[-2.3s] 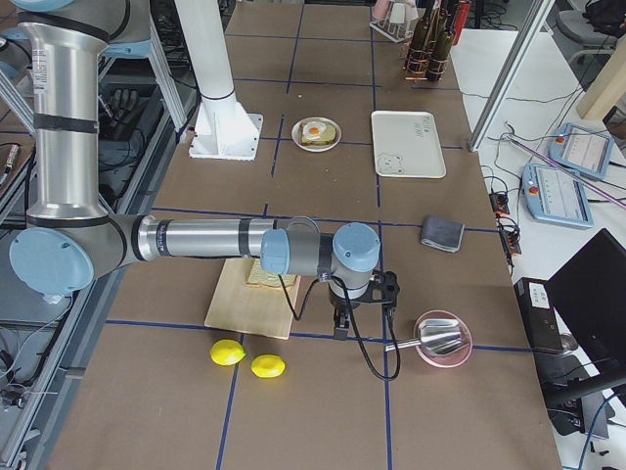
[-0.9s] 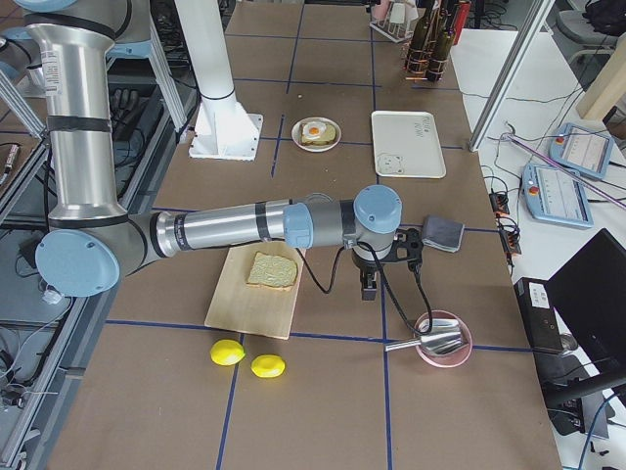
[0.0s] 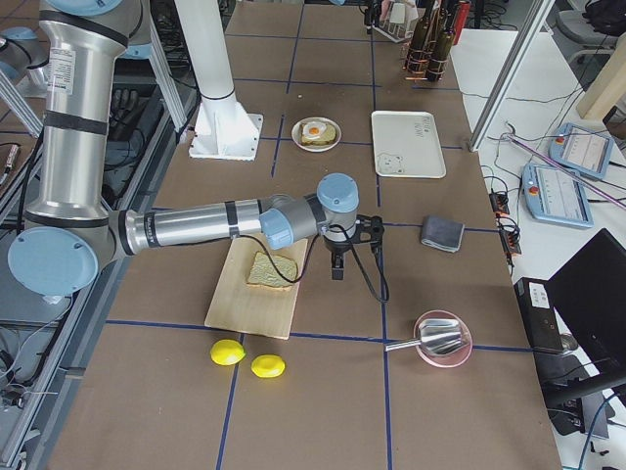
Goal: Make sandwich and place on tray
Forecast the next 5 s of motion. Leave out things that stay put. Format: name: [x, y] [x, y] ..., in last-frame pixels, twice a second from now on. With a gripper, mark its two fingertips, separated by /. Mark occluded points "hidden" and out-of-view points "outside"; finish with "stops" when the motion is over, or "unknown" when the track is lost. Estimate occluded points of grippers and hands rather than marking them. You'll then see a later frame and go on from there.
plain bread slice: [272, 271] [272, 271] [272, 271] [272, 271] [272, 271] [272, 271] [272, 272] [274, 265] [283, 239] [300, 193] [318, 144]
robot's left gripper: [374, 27]/[367, 34] [371, 32]/[365, 38] [367, 46]/[362, 52] stops
robot's right gripper: [340, 246]/[338, 275] [307, 251]/[303, 279] [281, 258]/[276, 285] [272, 270]/[267, 297] [271, 275]/[267, 294] [269, 279]/[266, 294] [268, 282]/[266, 291] [269, 282]/[269, 284] [281, 251]/[281, 253] [310, 199]/[309, 201] [323, 145]/[323, 147]

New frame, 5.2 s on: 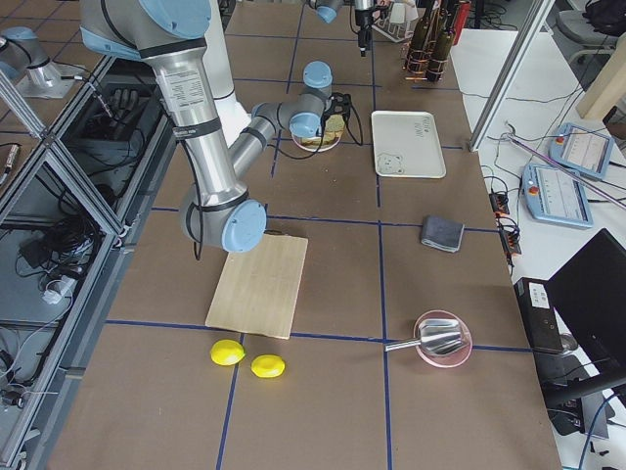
white plate with egg toast: [316, 134] [316, 134] [316, 134] [316, 134] [316, 134] [316, 134] [316, 134] [316, 134] [316, 134] [322, 130] [329, 126]
robot's left gripper: [366, 50]/[362, 56] [366, 50]/[362, 56] [366, 50]/[362, 56] [366, 51]/[362, 56] [366, 54]/[363, 59] [345, 82]/[344, 88] [327, 104]/[326, 109] [319, 113]/[318, 118] [314, 118]/[313, 122] [313, 120]/[313, 122] [317, 118]/[317, 118]
robot's right gripper: [321, 132]/[321, 134] [317, 131]/[317, 132] [315, 132]/[315, 134] [316, 129]/[316, 136] [327, 120]/[325, 139] [339, 139]/[339, 157] [352, 160]/[355, 180] [358, 164]/[361, 186] [359, 165]/[362, 186] [360, 165]/[363, 186] [364, 167]/[366, 189]

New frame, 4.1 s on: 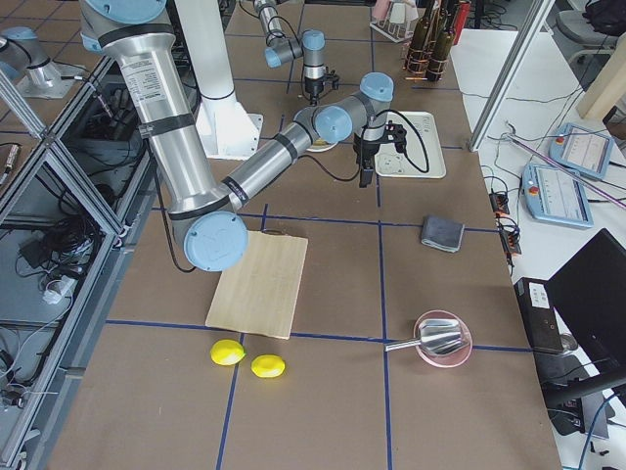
plain bread slice: hidden hidden hidden [342, 113] [371, 118] [394, 122] [403, 127] [412, 131] stops
white plate with egg toast: [316, 134] [323, 130] [329, 125] [339, 122] [368, 126] [391, 130] [400, 134] [410, 139] stops
robot's left gripper: [314, 119]/[313, 122] [313, 121]/[313, 121] [317, 117]/[317, 117] [334, 107]/[334, 107] [358, 112]/[358, 112] [373, 119]/[374, 119] [385, 125]/[386, 125] [389, 127]/[389, 127] [382, 118]/[393, 119] [374, 96]/[385, 100] [377, 66]/[381, 75]
robot's right gripper: [359, 165]/[362, 186] [360, 165]/[363, 187] [364, 168]/[367, 190] [369, 197]/[375, 220] [379, 242]/[390, 269] [377, 273]/[387, 305] [377, 278]/[385, 311] [377, 280]/[385, 313] [376, 280]/[385, 313] [367, 285]/[373, 318] [355, 285]/[359, 319]

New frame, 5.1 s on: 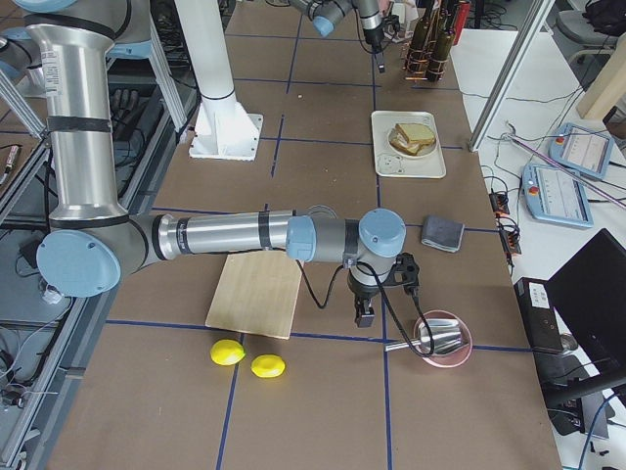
robot's left gripper: [378, 61]/[381, 71] [386, 24]/[381, 36] [379, 11]/[373, 22] outside/[367, 5] outside/[357, 0] outside stops
robot's right gripper: [355, 286]/[359, 320] [356, 290]/[361, 324] [358, 288]/[363, 322] [359, 287]/[365, 321] [357, 289]/[362, 324] [353, 297]/[355, 332] stops

